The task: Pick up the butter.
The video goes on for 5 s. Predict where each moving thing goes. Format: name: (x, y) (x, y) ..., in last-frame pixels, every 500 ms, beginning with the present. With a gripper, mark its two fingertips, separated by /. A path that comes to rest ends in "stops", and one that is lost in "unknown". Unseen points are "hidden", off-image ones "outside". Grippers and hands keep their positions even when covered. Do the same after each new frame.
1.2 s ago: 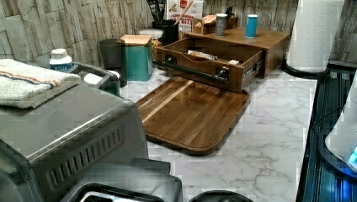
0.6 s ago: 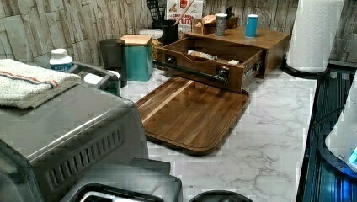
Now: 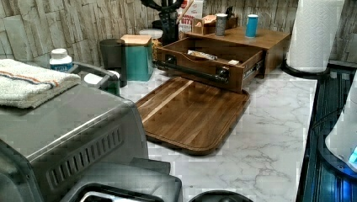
black robot gripper: (163, 30)/(176, 27) (179, 23)/(197, 22) (195, 16)/(217, 17) (203, 25)/(225, 27) (206, 39)/(227, 43) (213, 52)/(236, 56) (216, 58)/(239, 62) (217, 62)/(239, 66) (221, 63)/(236, 66) (225, 63)/(233, 65) (224, 58)/(233, 60)

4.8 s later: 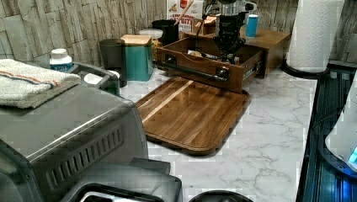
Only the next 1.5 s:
small wrapped butter: (231, 61) (226, 53) (215, 34) (194, 16)
black robot gripper: (225, 63)/(233, 65) (222, 51)/(233, 53) (213, 31)/(223, 33) (193, 13)/(204, 17)

